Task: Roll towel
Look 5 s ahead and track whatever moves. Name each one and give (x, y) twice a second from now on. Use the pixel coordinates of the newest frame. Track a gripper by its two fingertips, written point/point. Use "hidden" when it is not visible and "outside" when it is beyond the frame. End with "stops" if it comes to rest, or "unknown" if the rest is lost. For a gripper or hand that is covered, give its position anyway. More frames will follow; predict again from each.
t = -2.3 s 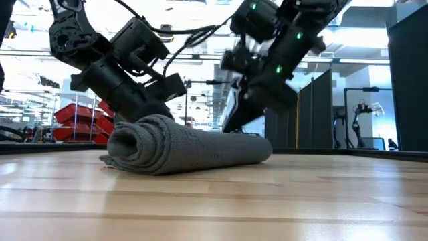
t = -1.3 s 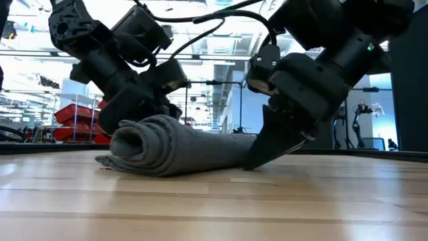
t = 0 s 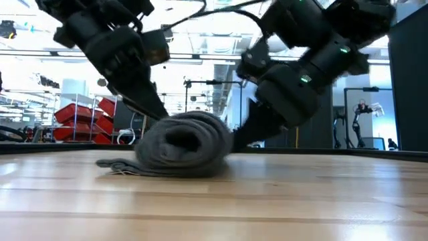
rolled gray towel with tag: (180, 145) (163, 146) (181, 146) (200, 143) (197, 139) (197, 140) (194, 140) (191, 141) (189, 142) (188, 144) (177, 144)
left gripper: (167, 123)/(171, 121) (146, 141)/(152, 140) (157, 155)/(163, 153) (178, 155)/(184, 154) (179, 155)/(184, 153) (179, 155)/(184, 153) (174, 155)/(179, 153) (165, 146)/(170, 144) (156, 131)/(160, 130) (147, 117)/(151, 115) (146, 144)/(152, 143)
right gripper: (226, 154)/(221, 151) (230, 162)/(224, 156) (233, 166)/(227, 159) (236, 154)/(231, 149) (234, 139)/(230, 134) (235, 143)/(230, 138) (232, 141)/(227, 136) (229, 139)/(224, 135) (227, 141)/(222, 137) (226, 142)/(221, 138) (259, 160)/(252, 155)

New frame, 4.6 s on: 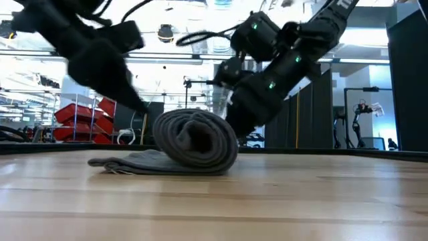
rolled gray towel with tag: (187, 144) (175, 145) (234, 146) (246, 140) (260, 144) (256, 144) (244, 143) (232, 143) (186, 143) (140, 143) (138, 143)
left gripper: (145, 114)/(149, 112) (146, 152)/(152, 151) (202, 158)/(207, 156) (222, 158)/(227, 156) (223, 157)/(227, 155) (220, 156)/(225, 154) (207, 147)/(212, 145) (195, 139)/(199, 137) (157, 140)/(162, 138) (119, 141)/(125, 139) (117, 143)/(123, 141)
right gripper: (225, 143)/(221, 139) (267, 165)/(259, 159) (270, 163)/(264, 158) (264, 144)/(259, 139) (282, 159)/(276, 154) (273, 158)/(268, 154) (262, 151)/(257, 146) (251, 143)/(247, 139) (216, 142)/(212, 138) (181, 141)/(177, 137) (183, 145)/(179, 141)

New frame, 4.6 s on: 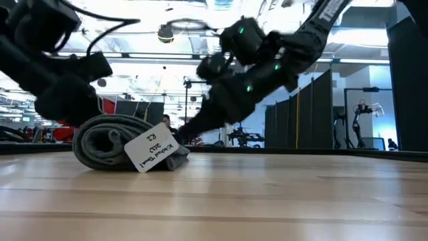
rolled gray towel with tag: (130, 143) (140, 143) (150, 143) (160, 143) (168, 143) (172, 144) (175, 144) (179, 143) (178, 143) stops
left gripper: (111, 141)/(118, 139) (118, 143)/(125, 141) (125, 146)/(132, 144) (132, 148)/(138, 146) (149, 154)/(155, 152) (156, 157)/(161, 155) (155, 157)/(160, 155) (154, 142)/(160, 140) (146, 153)/(152, 151) stops
right gripper: (174, 141)/(171, 137) (185, 146)/(181, 142) (196, 151)/(191, 147) (207, 156)/(202, 152) (229, 155)/(223, 151) (238, 156)/(232, 151) (240, 159)/(234, 153) (228, 154)/(222, 149) (225, 157)/(220, 152) (220, 152)/(215, 147) (212, 158)/(207, 153)

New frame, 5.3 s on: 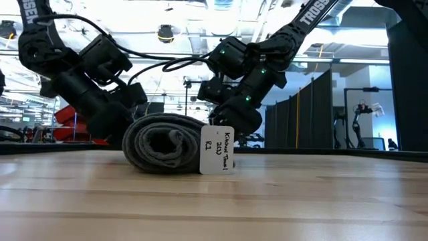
rolled gray towel with tag: (172, 143) (154, 143) (131, 140) (141, 142) (141, 143) (146, 141) (148, 141) (148, 141) (148, 141) (148, 139) (146, 135)
left gripper: (145, 155)/(150, 153) (150, 156)/(155, 154) (150, 152)/(155, 150) (146, 143)/(152, 141) (138, 143)/(144, 141) (149, 137)/(155, 135) (149, 122)/(155, 120) (145, 105)/(150, 102) (125, 143)/(133, 140) (116, 165)/(125, 162) (122, 163)/(130, 160)
right gripper: (211, 158)/(205, 153) (197, 151)/(193, 147) (189, 145)/(185, 140) (203, 150)/(199, 145) (195, 159)/(190, 155) (182, 157)/(178, 152) (194, 160)/(188, 155) (211, 165)/(205, 161) (204, 162)/(198, 156) (192, 157)/(187, 152) (175, 153)/(171, 147)

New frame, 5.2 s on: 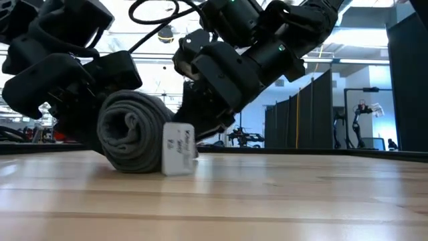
rolled gray towel with tag: (145, 133) (142, 135) (138, 138) (134, 141) (130, 144) (138, 146) (139, 147) (138, 148) (127, 145) (122, 144) (123, 144)
left gripper: (124, 163)/(132, 159) (116, 163)/(125, 160) (126, 153)/(135, 150) (136, 143)/(145, 140) (146, 133)/(154, 130) (140, 140)/(148, 137) (138, 142)/(147, 139) (138, 142)/(146, 139) (136, 140)/(145, 137) (103, 140)/(113, 137) (86, 157)/(97, 153)
right gripper: (169, 151)/(164, 145) (177, 155)/(171, 149) (176, 156)/(171, 150) (176, 158)/(171, 152) (176, 159)/(171, 153) (197, 145)/(192, 140) (200, 149)/(195, 144) (199, 157)/(194, 152) (170, 157)/(165, 151) (185, 156)/(179, 150) (174, 160)/(169, 154)

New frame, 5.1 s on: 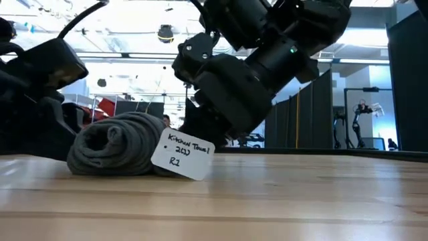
rolled gray towel with tag: (124, 145) (123, 139) (132, 141) (134, 141) (137, 141) (131, 140) (125, 140) (123, 139) (125, 139) stops
left gripper: (84, 163)/(96, 159) (92, 162)/(104, 157) (92, 162)/(104, 157) (99, 138)/(108, 133) (107, 113)/(113, 108) (109, 130)/(116, 126) (111, 146)/(118, 143) (110, 155)/(117, 153) (108, 148)/(116, 146) (125, 126)/(131, 124) (138, 143)/(144, 141)
right gripper: (169, 162)/(163, 156) (161, 152)/(156, 145) (183, 157)/(177, 151) (194, 147)/(188, 142) (204, 137)/(199, 133) (196, 146)/(191, 142) (188, 155)/(183, 151) (190, 158)/(185, 154) (201, 152)/(197, 148) (193, 150)/(188, 146) (185, 162)/(180, 157)

